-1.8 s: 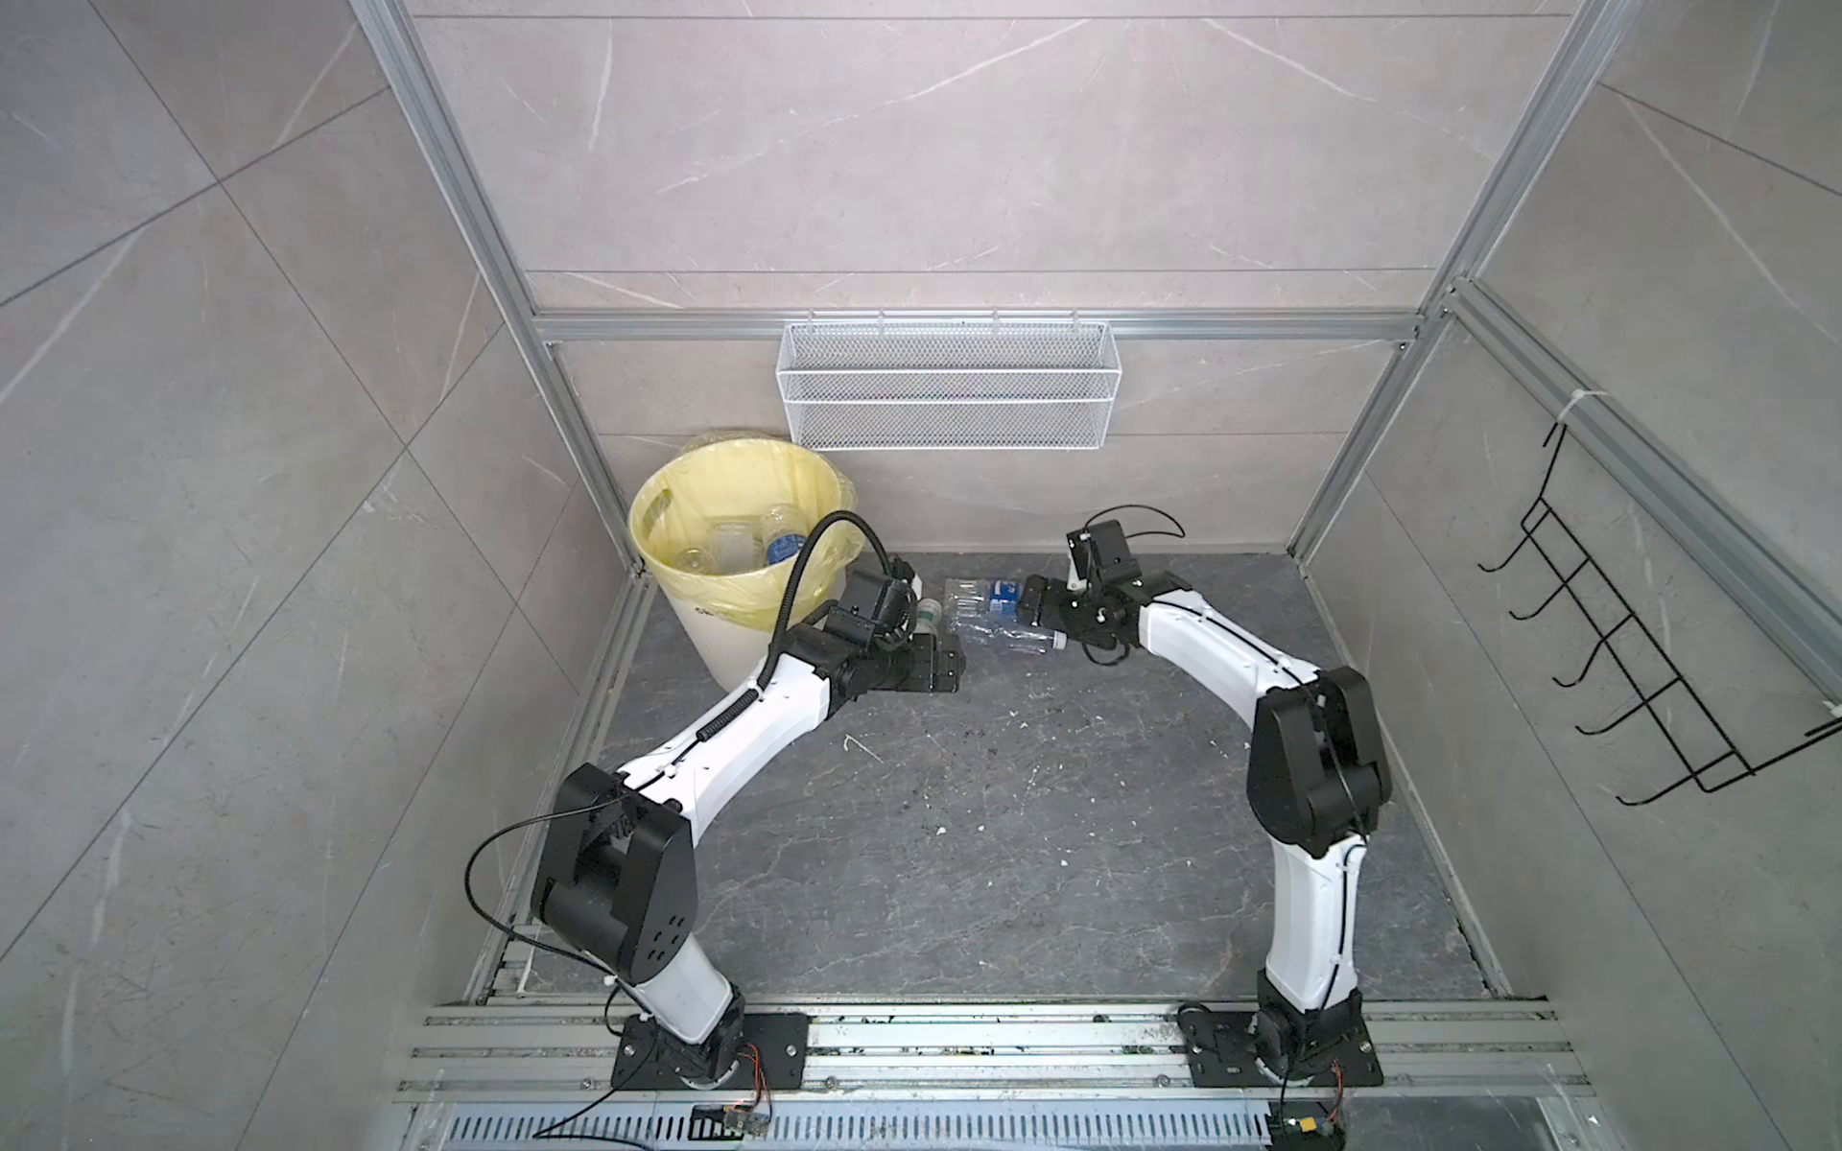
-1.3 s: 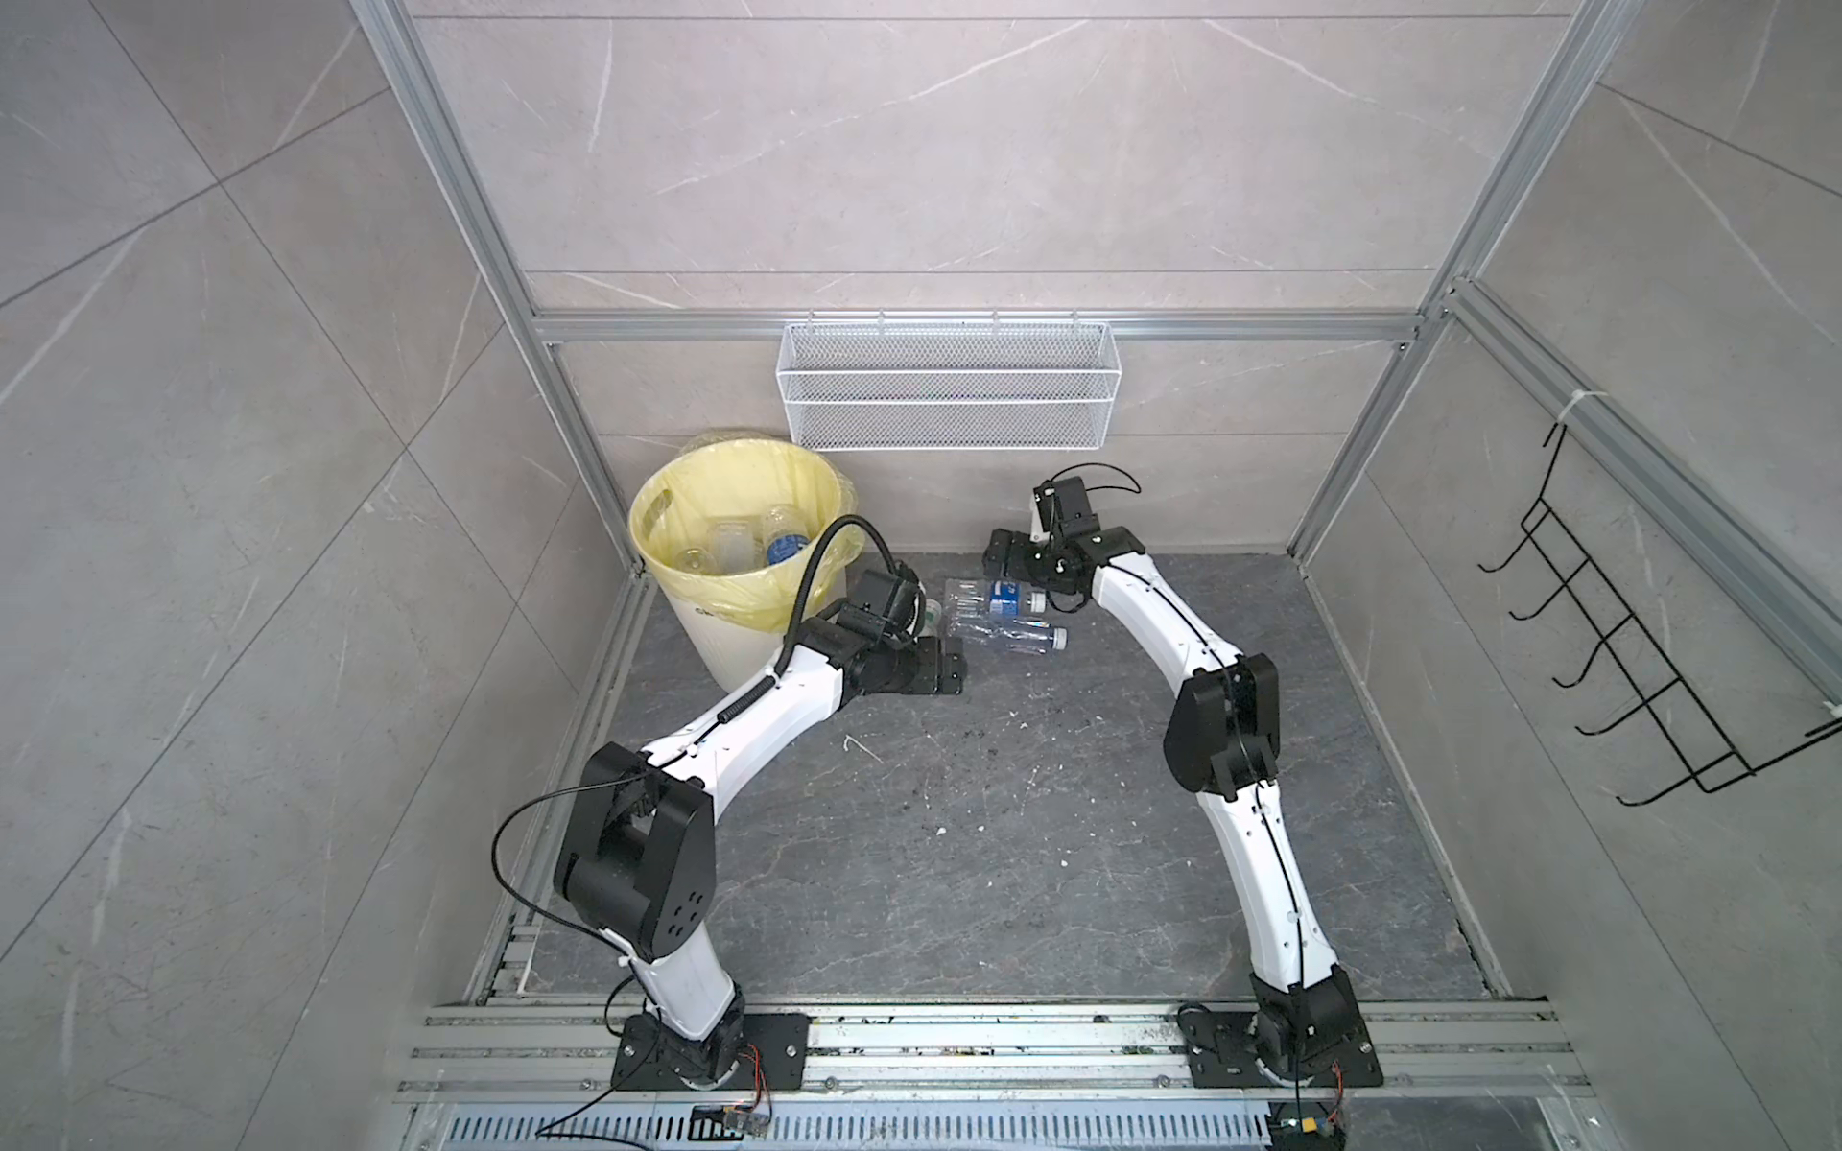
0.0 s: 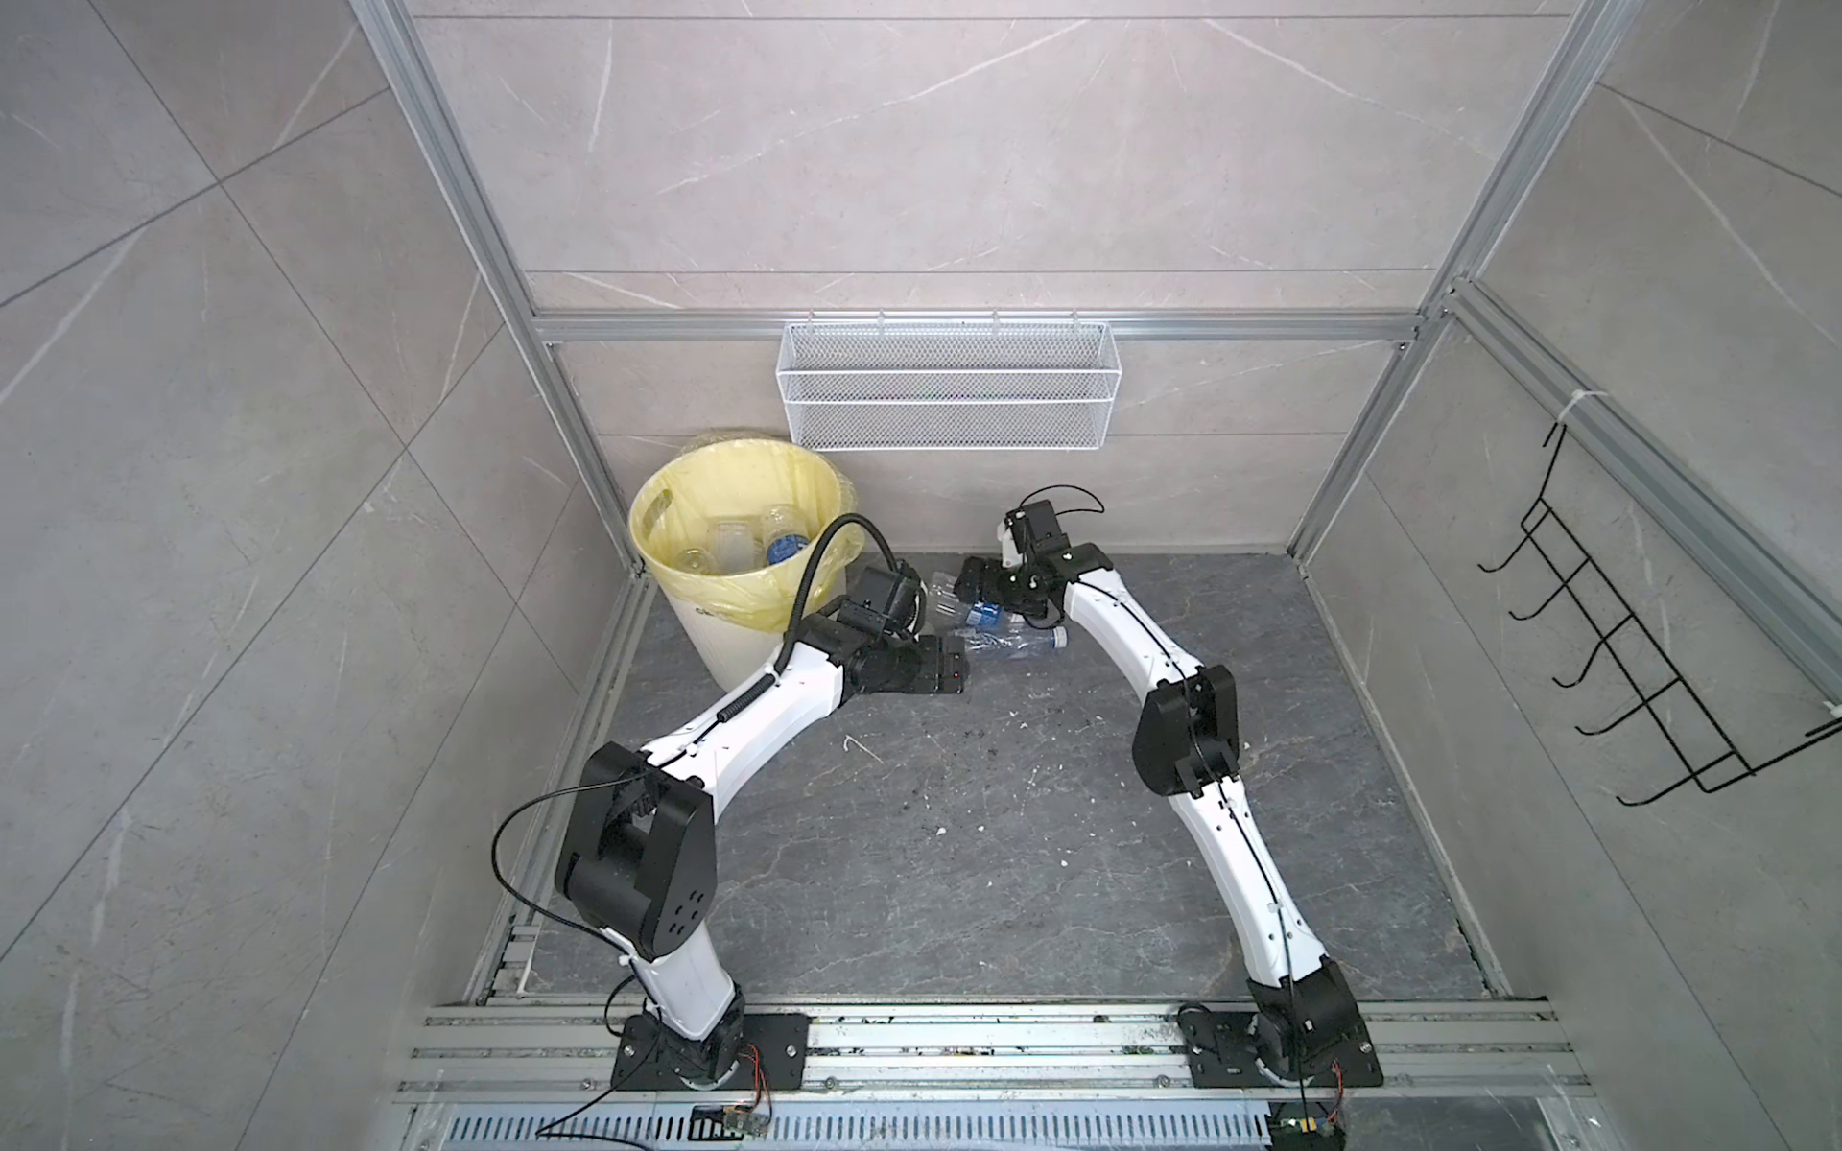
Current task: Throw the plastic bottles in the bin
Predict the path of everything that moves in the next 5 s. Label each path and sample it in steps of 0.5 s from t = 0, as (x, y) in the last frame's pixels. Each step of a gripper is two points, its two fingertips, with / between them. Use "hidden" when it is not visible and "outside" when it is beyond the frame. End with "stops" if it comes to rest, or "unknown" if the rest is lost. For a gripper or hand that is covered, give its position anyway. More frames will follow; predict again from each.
clear bottle with blue label: (973, 607) (964, 613) (964, 619) (965, 619) (971, 617) (975, 616) (978, 616) (981, 620) (981, 649) (985, 686) (959, 680)
left gripper: (964, 688)/(964, 647) (964, 688)/(964, 647) (967, 685)/(967, 645) (964, 684)/(964, 643) (964, 680)/(964, 642) (962, 679)/(962, 642) (958, 679)/(958, 642) (956, 673)/(952, 636) (943, 657)/(932, 620) (940, 638)/(919, 604) (945, 634)/(922, 602)
right gripper: (961, 564)/(956, 599) (947, 581)/(941, 616) (941, 590)/(935, 624) (945, 591)/(938, 626) (947, 580)/(940, 616) (956, 583)/(951, 619) (967, 593)/(964, 627) (970, 594)/(968, 630) (964, 618)/(962, 656) (970, 685)/(972, 725) (942, 689)/(955, 725)

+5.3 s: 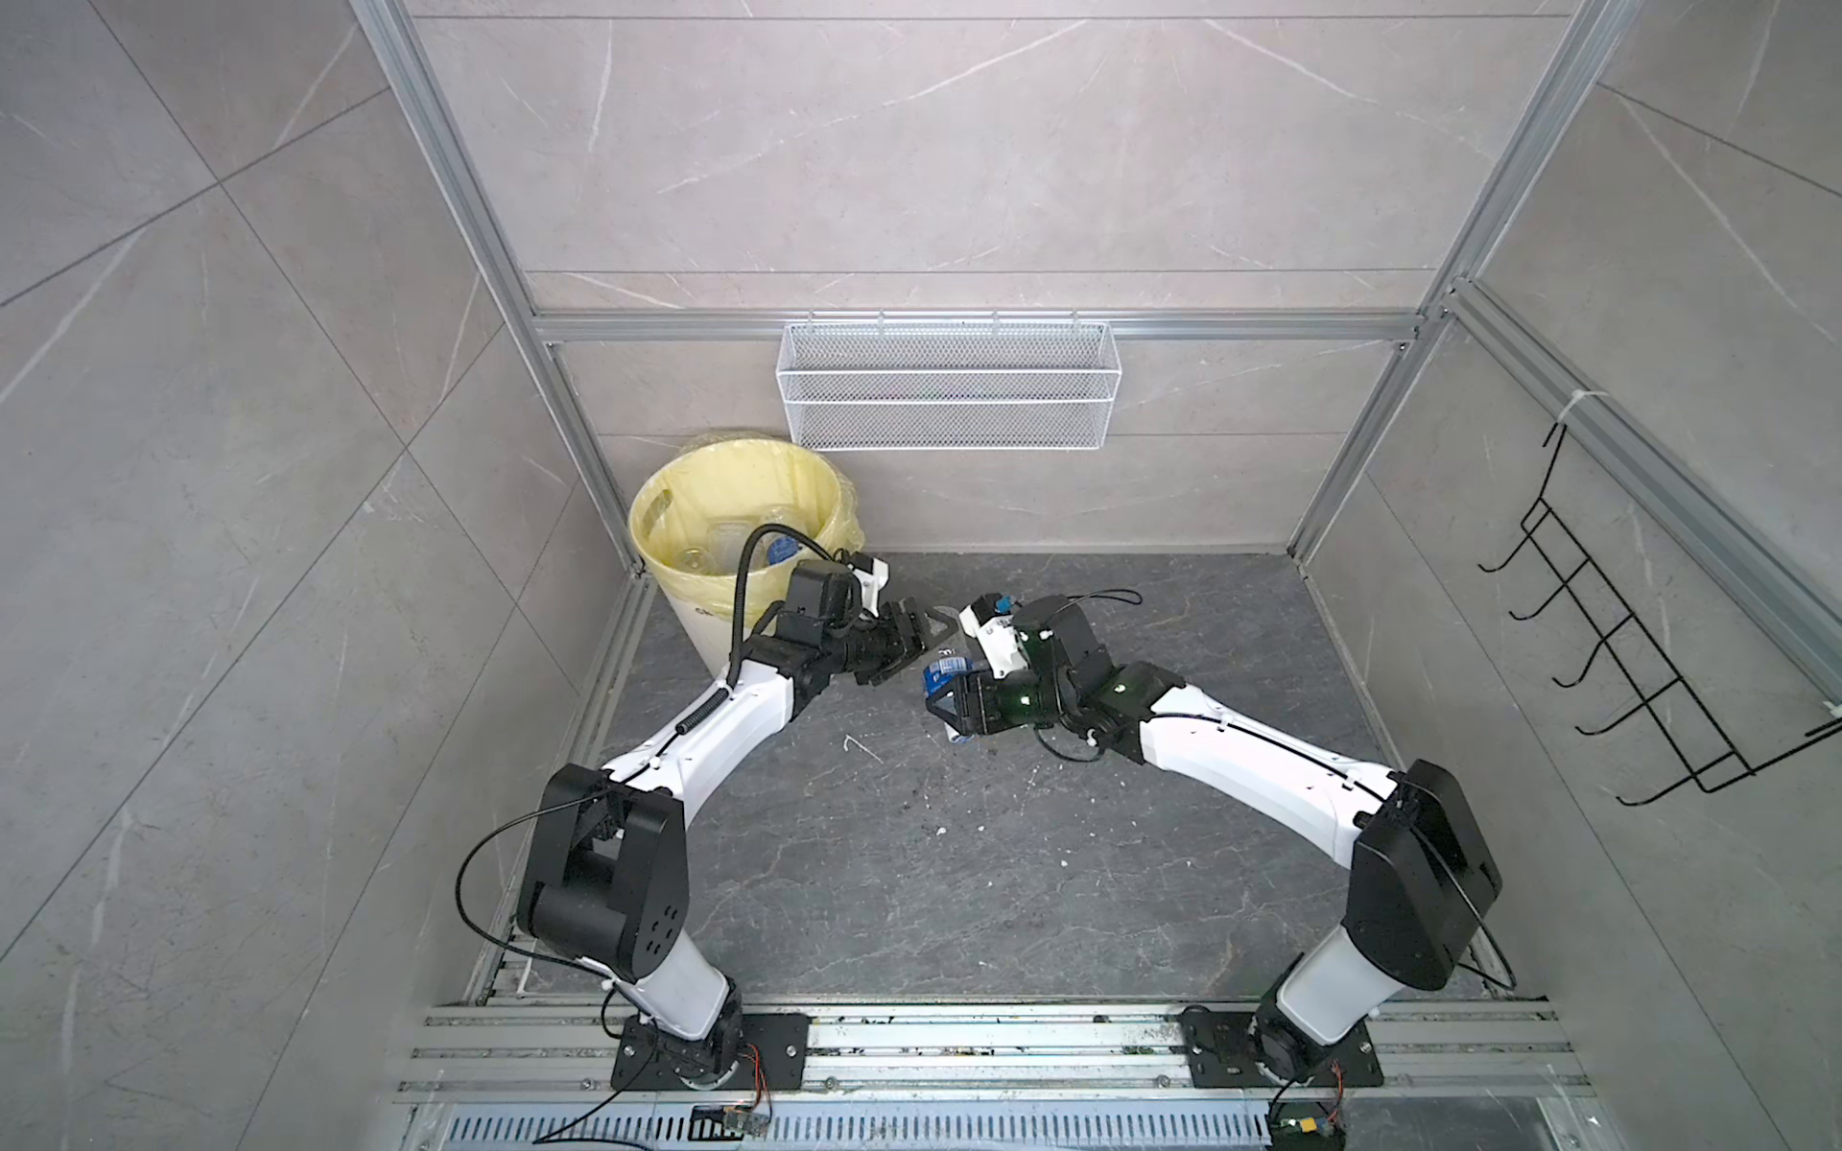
clear bottle with blue label: (947, 676) (944, 676) (941, 676) (879, 619) (771, 553) (739, 531) (756, 538) stops
clear bottle with purple label: hidden hidden hidden (1025, 670) (1025, 670) (1025, 670) (1025, 670) (1025, 670) (1026, 683) (1024, 735) (1028, 778)
left gripper: (947, 636)/(924, 604) (947, 636)/(924, 607) (950, 633)/(924, 607) (895, 568)/(868, 535) (796, 477)/(766, 428) (823, 508)/(802, 459) (932, 622)/(930, 581) (971, 688)/(975, 647) (971, 700)/(974, 657) (977, 703)/(981, 662) (980, 707)/(986, 667)
right gripper: (930, 691)/(947, 725) (927, 691)/(944, 725) (924, 693)/(944, 731) (932, 681)/(962, 724) (932, 665)/(964, 711) (965, 643)/(986, 687) (1020, 615)/(1022, 657) (1018, 594)/(1012, 632) (998, 611)/(992, 648) (1002, 636)/(994, 675) (989, 703)/(994, 743)

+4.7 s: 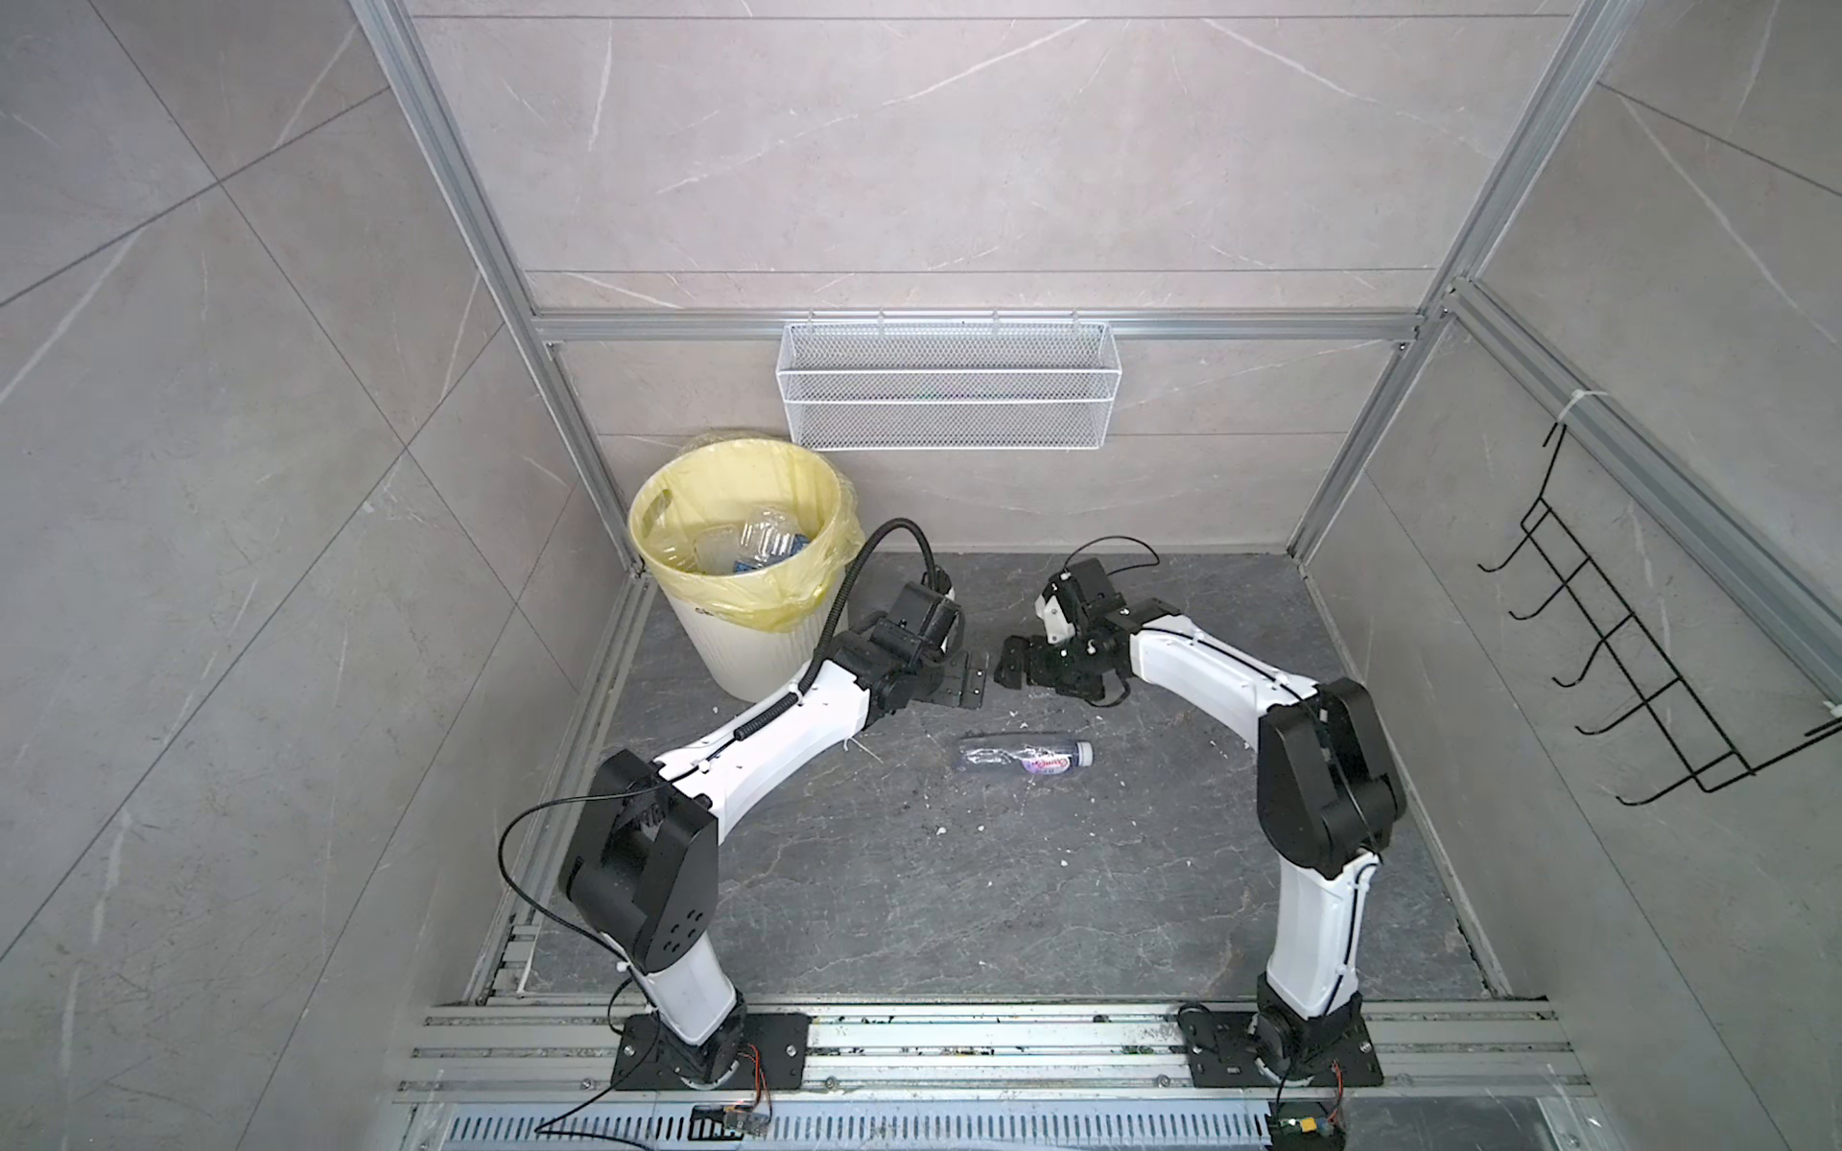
clear bottle with purple label: (1022, 757) (1030, 788) (1027, 773) (1027, 760) (1033, 754) (1039, 749) (1034, 739) (1024, 727) (1013, 714) (995, 709) (975, 714)
left gripper: (978, 705)/(984, 665) (981, 708)/(987, 668) (966, 690)/(966, 646) (958, 682)/(956, 636) (958, 682)/(956, 636) (961, 682)/(958, 636) (968, 676)/(961, 633) (976, 667)/(963, 629) (985, 658)/(966, 625) (985, 660)/(963, 629) (973, 669)/(953, 635)
right gripper: (1004, 642)/(996, 682) (981, 734)/(993, 774) (991, 751)/(1009, 796) (996, 759)/(1017, 804) (999, 757)/(1021, 800) (1007, 749)/(1027, 789) (1010, 739)/(1025, 778) (1005, 727)/(1019, 763) (1000, 714)/(1012, 749) (983, 711)/(996, 742) (968, 709)/(984, 743)

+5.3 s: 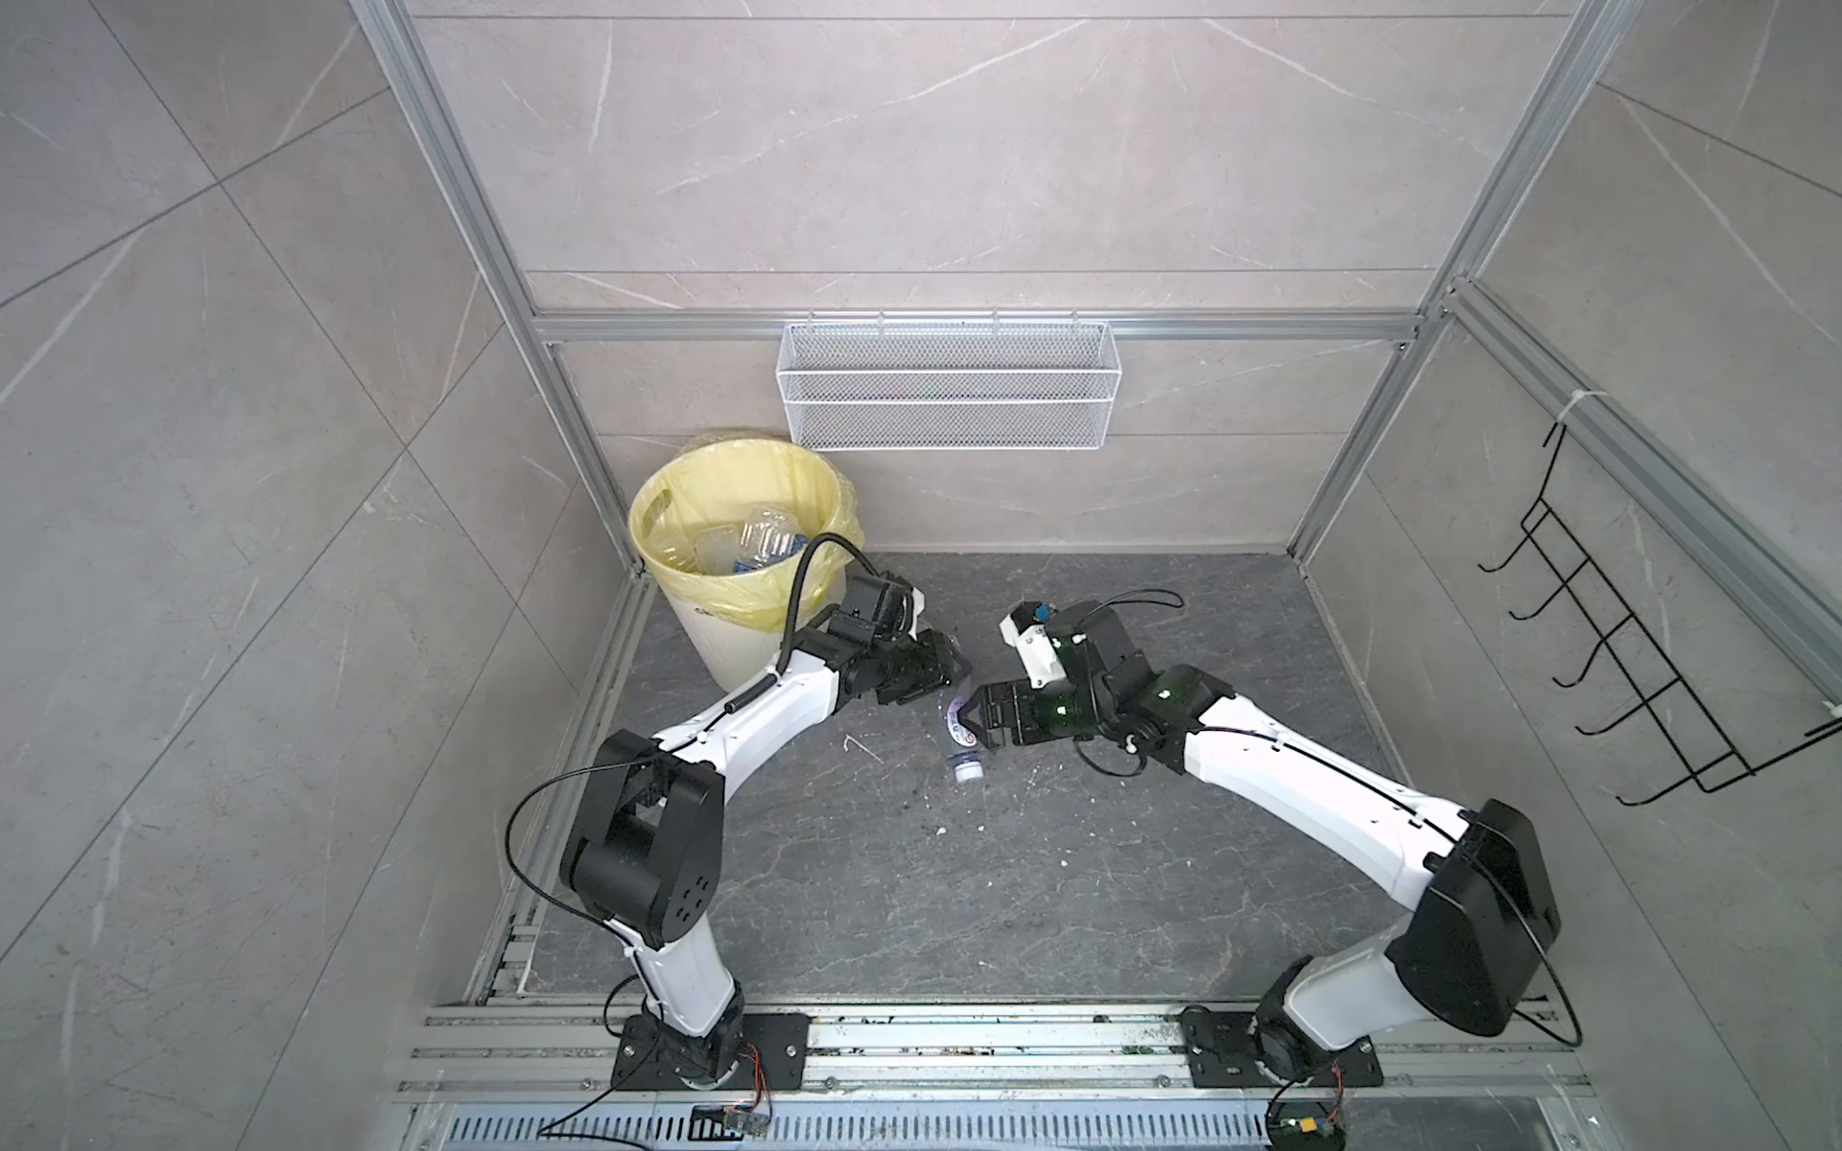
clear bottle with purple label: (961, 719) (880, 592) (777, 515) (680, 537) (669, 531) stops
clear bottle with green neck band: hidden hidden (915, 645) (915, 645) (915, 645) (915, 645) (915, 646) (915, 647) (927, 657) (962, 682) (940, 689)
left gripper: (967, 670)/(947, 639) (884, 546)/(866, 504) (793, 456)/(770, 403) (756, 459)/(725, 403) (810, 497)/(781, 446) (855, 585)/(839, 536) (886, 632)/(875, 584) (918, 678)/(911, 632) (915, 683)/(909, 642) (926, 668)/(909, 630) (940, 666)/(917, 637)
right gripper: (964, 705)/(984, 745) (943, 653)/(972, 700) (919, 634)/(956, 684) (900, 665)/(939, 708) (901, 661)/(927, 705) (912, 636)/(918, 681) (911, 637)/(918, 678) (910, 639)/(918, 674) (921, 662)/(923, 699) (952, 704)/(958, 740) (928, 730)/(946, 765)

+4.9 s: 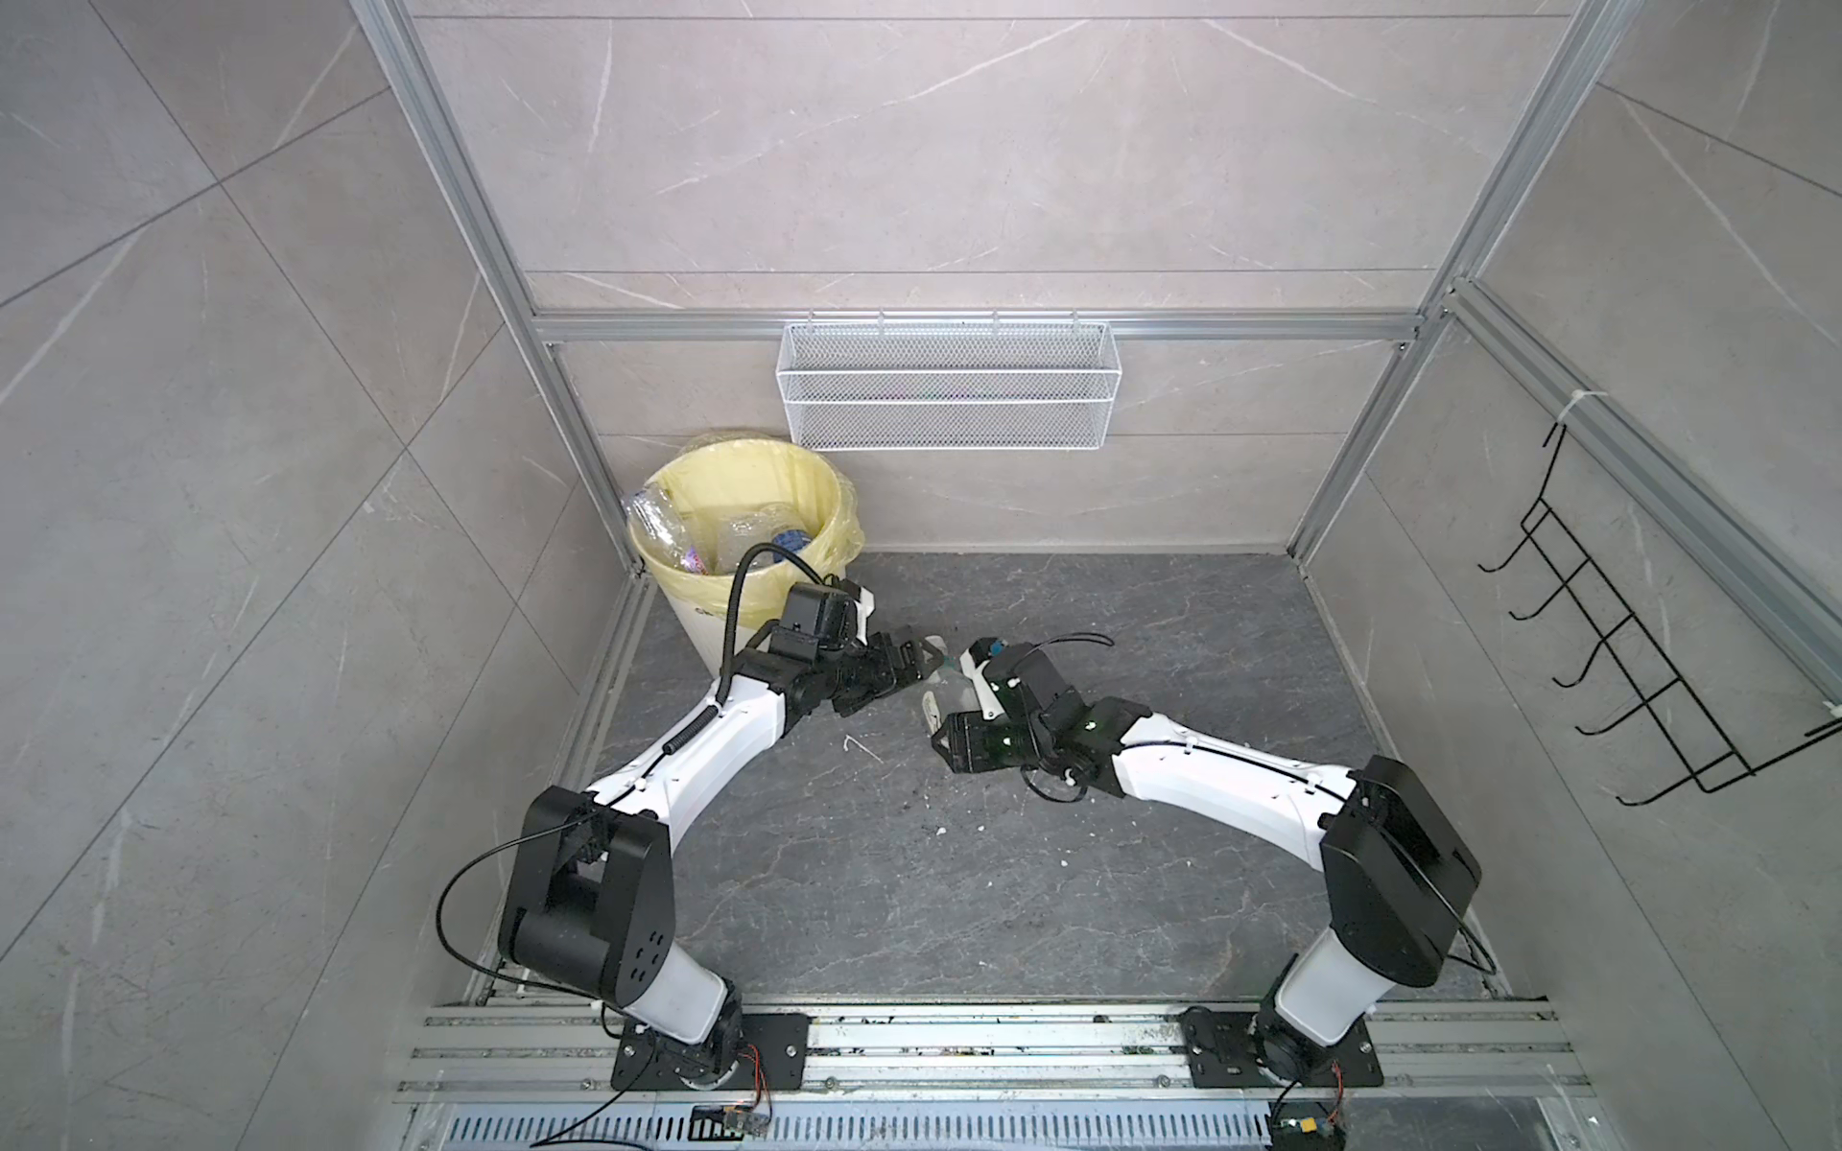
clear bottle with green neck band: (944, 691) (924, 682) (918, 676) (843, 540) (780, 433) (767, 442) (761, 463) (755, 485) stops
left gripper: (941, 665)/(918, 636) (935, 670)/(912, 639) (932, 668)/(907, 636) (867, 552)/(846, 505) (812, 452)/(794, 393) (802, 442)/(783, 388) (811, 552)/(800, 500) (820, 662)/(816, 612) (815, 737)/(813, 690) (786, 759)/(779, 717) (777, 768)/(769, 728)
right gripper: (932, 731)/(950, 765) (910, 728)/(932, 763) (901, 722)/(927, 757) (914, 698)/(944, 741) (924, 680)/(959, 729) (940, 679)/(974, 727) (1020, 663)/(1040, 710) (1100, 648)/(1106, 692) (1150, 654)/(1176, 695) (1155, 692)/(1253, 729) (1159, 708)/(1279, 736)

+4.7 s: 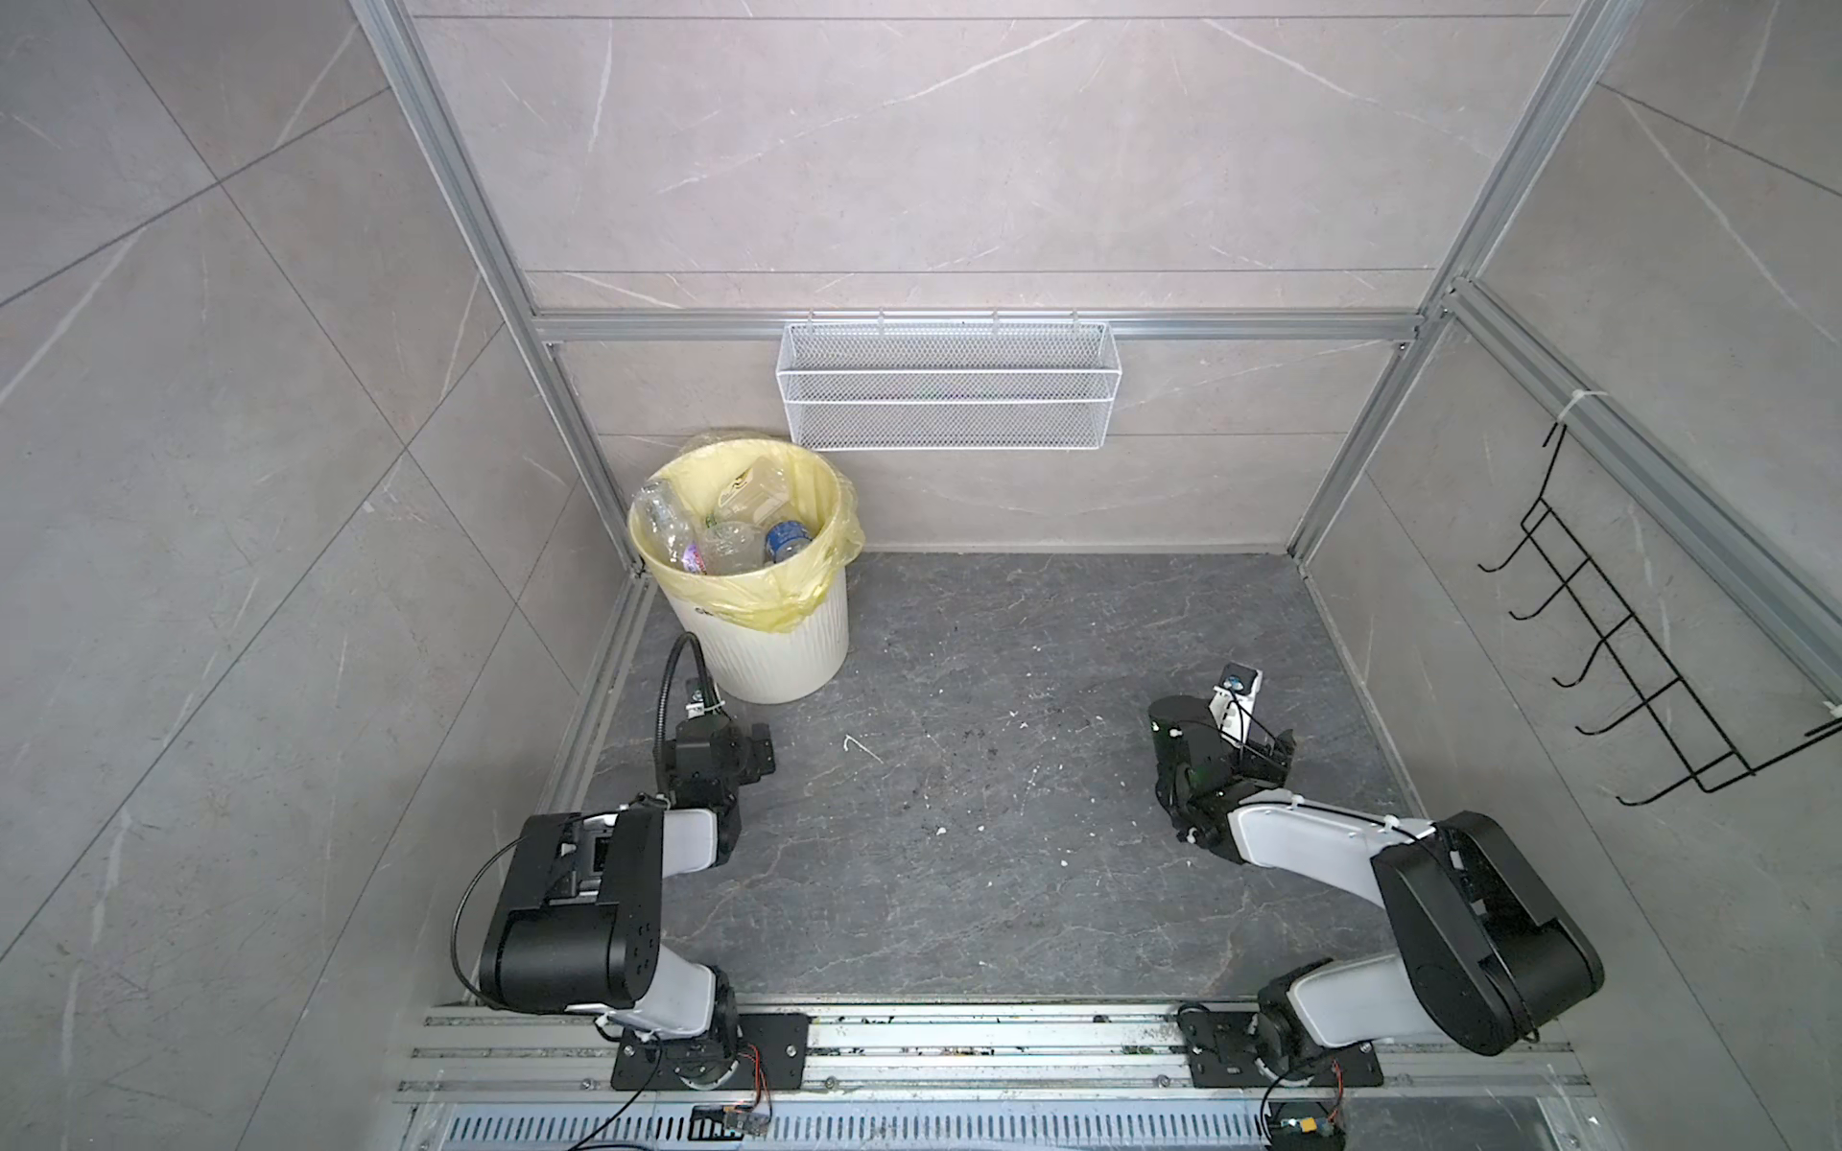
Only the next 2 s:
right gripper: (1157, 708)/(1284, 742) (1161, 708)/(1275, 732) (1175, 703)/(1261, 727) (1177, 705)/(1168, 745) (1174, 705)/(1166, 745)

